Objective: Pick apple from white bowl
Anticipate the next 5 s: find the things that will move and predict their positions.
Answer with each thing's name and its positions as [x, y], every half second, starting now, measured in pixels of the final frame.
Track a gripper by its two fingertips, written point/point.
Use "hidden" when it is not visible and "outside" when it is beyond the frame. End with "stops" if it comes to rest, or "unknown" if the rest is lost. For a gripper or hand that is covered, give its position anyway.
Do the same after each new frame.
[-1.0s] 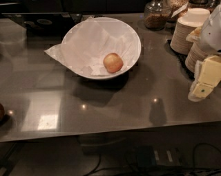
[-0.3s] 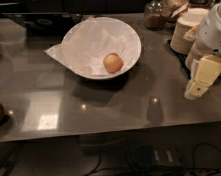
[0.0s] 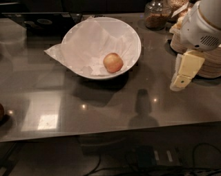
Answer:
robot gripper with cream fingers: [175, 88]/[171, 31] [161, 75]/[157, 21] [151, 68]/[146, 17] [133, 62]/[133, 17] [116, 55]/[119, 17] [114, 54]/[117, 23] [116, 58]/[118, 30] [113, 63]/[113, 36] [109, 68]/[108, 43] [109, 70]/[107, 46] [110, 72]/[108, 49]

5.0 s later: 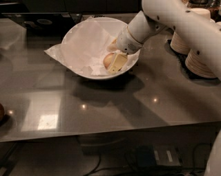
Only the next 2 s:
red-yellow apple: [113, 63] [113, 63] [113, 63] [114, 60] [117, 53]
robot gripper with cream fingers: [110, 72]/[108, 49] [109, 70]/[108, 53] [109, 70]/[108, 54] [110, 67]/[109, 51] [114, 59]/[113, 42]

